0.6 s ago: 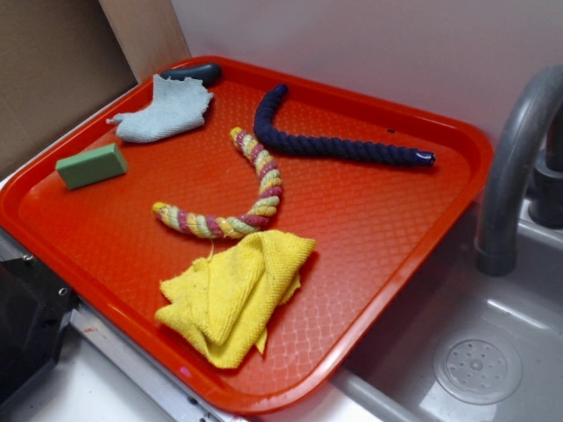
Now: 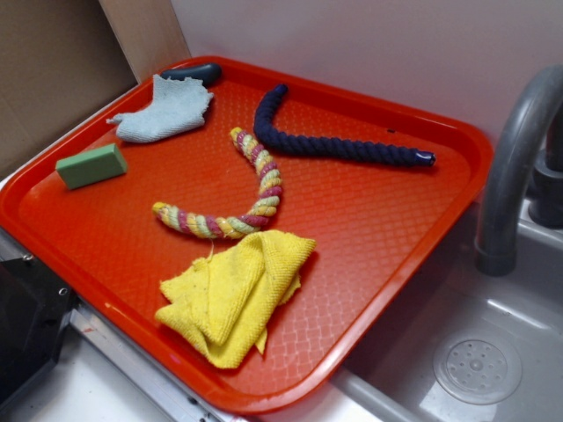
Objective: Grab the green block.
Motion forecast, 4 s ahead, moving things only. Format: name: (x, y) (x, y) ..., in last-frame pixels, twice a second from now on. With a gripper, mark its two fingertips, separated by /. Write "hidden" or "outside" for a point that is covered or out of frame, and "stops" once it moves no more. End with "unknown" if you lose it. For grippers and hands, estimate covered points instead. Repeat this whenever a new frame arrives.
green block: (91, 166) (91, 166) (91, 166) (91, 166) (91, 166) (91, 167) (89, 168) (77, 132) (47, 51)
robot's right gripper: outside (23, 16)/(37, 48) (69, 32)/(86, 66) (83, 63)/(96, 98) (90, 107)/(95, 141) (88, 140)/(94, 177) (95, 159)/(97, 184) (89, 136)/(94, 158) (47, 54)/(68, 71)

